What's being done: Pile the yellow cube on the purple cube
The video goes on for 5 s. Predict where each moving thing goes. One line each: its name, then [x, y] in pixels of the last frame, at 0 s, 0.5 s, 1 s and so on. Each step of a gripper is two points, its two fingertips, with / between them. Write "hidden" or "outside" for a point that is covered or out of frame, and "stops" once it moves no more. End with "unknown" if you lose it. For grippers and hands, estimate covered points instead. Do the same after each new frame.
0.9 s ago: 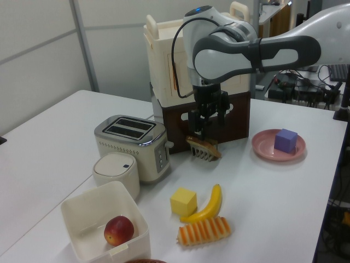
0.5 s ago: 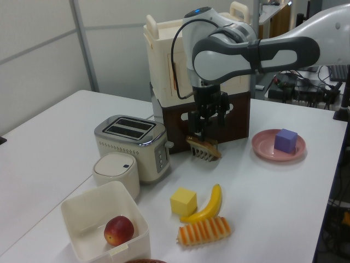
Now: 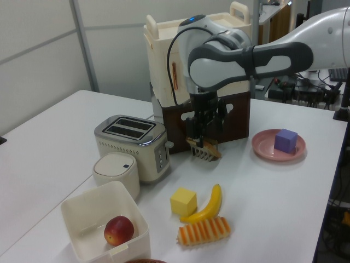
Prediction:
yellow cube: [184, 202] [184, 202] [184, 202] [184, 202] [185, 202] [190, 179] [228, 139] [264, 114] [284, 116] [289, 122] [288, 126]
gripper: [219, 132]/[201, 146] [210, 153]/[193, 169] [197, 174]/[182, 193] [192, 187]/[177, 206] [191, 196]/[179, 212] [191, 180]/[182, 192] [234, 129]/[225, 138] [271, 114]/[264, 121] [287, 116]/[281, 123] [292, 123]/[286, 131] [291, 122]/[281, 133]

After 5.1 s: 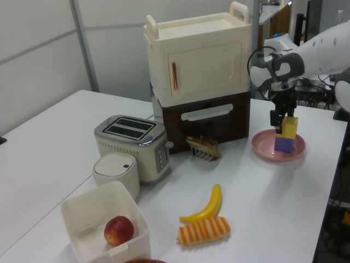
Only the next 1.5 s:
gripper: [291, 122]/[280, 133] [287, 109]/[275, 121] [254, 110]/[238, 120] [222, 122]/[206, 134]

